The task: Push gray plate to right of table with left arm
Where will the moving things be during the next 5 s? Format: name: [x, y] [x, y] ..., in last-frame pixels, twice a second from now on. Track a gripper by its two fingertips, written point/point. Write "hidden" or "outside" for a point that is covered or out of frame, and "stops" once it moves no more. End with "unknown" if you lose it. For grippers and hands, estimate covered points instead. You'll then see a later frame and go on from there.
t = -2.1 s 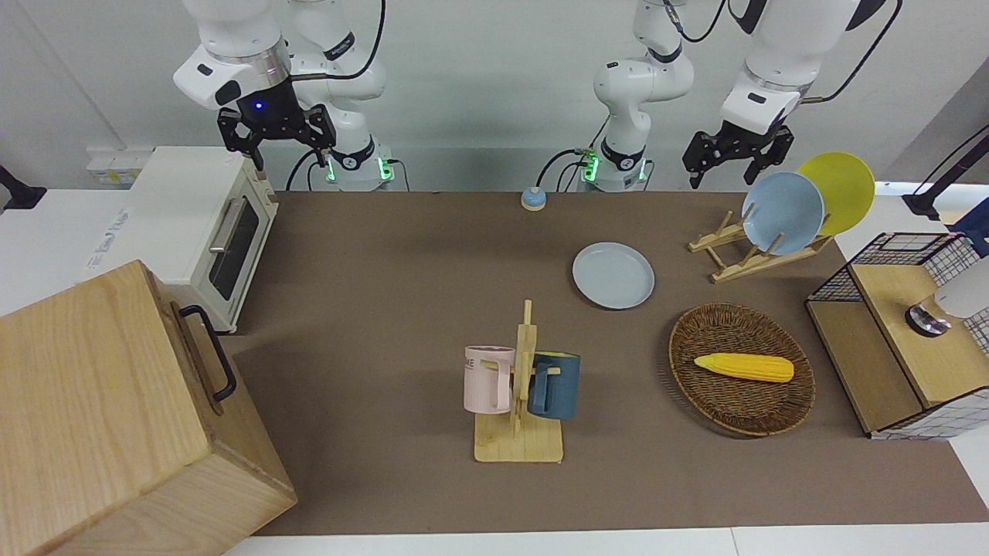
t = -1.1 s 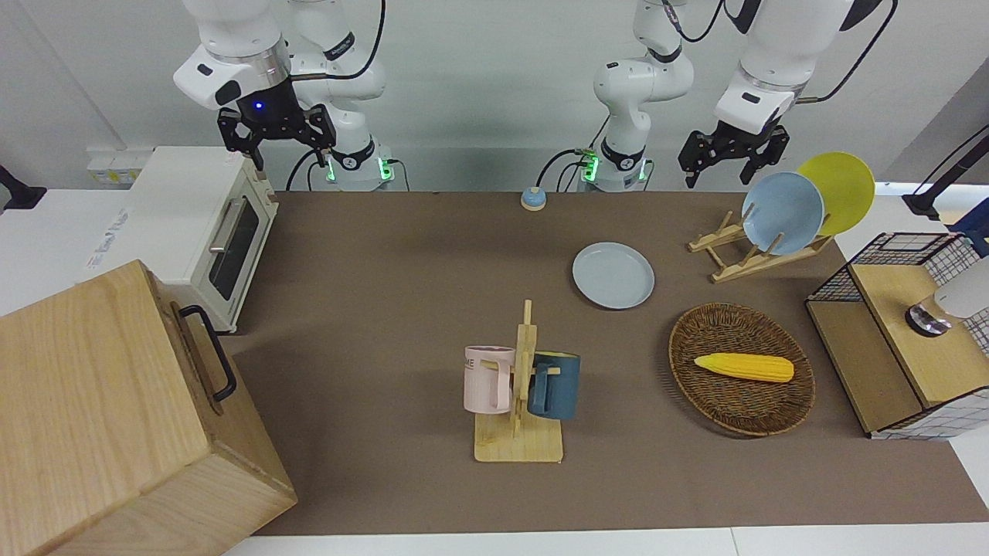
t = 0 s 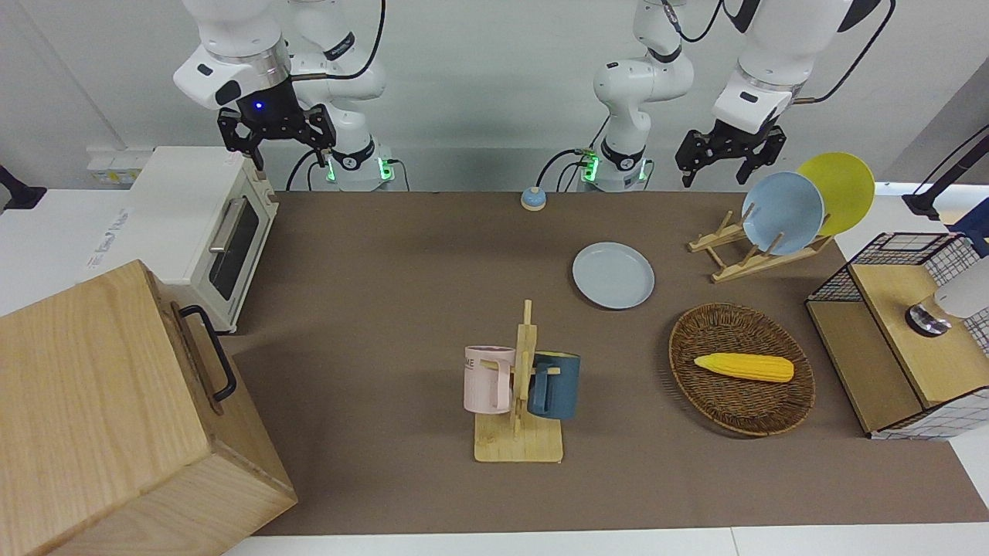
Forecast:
gray plate: [613, 275] [613, 275] [613, 275] [613, 275] [613, 275] [613, 275] [613, 275] [613, 275] [609, 273] [602, 270] [563, 268]
right gripper: [686, 185]/[740, 182] [688, 190]/[739, 186] [684, 206]/[730, 201] [664, 237]/[706, 232] [650, 248]/[687, 242] [640, 256]/[675, 250] [636, 259]/[665, 254] [638, 261]/[653, 258] [637, 263]/[643, 261] [632, 263]/[639, 261] [596, 259]/[600, 257]

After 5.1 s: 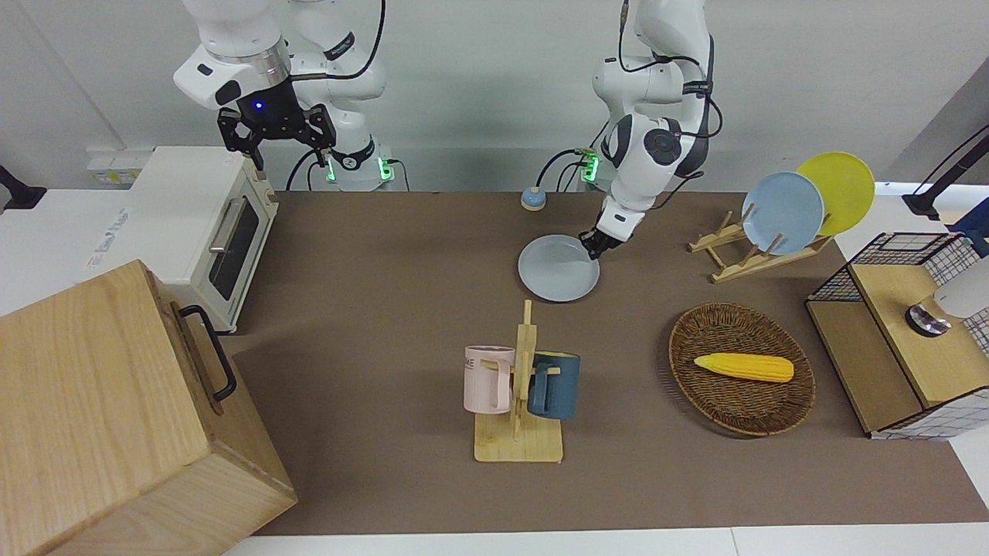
gray plate: [558, 267] [521, 267] [485, 267] [452, 267] [438, 266] stops
right gripper: [590, 258]/[595, 256] [554, 257]/[559, 256] [519, 256]/[523, 255] [486, 255]/[491, 254] [470, 254]/[475, 253] [461, 253]/[480, 250] [478, 251]/[517, 248] [532, 246]/[575, 244] [585, 224]/[631, 221] [637, 201]/[686, 198] [683, 182]/[734, 178]

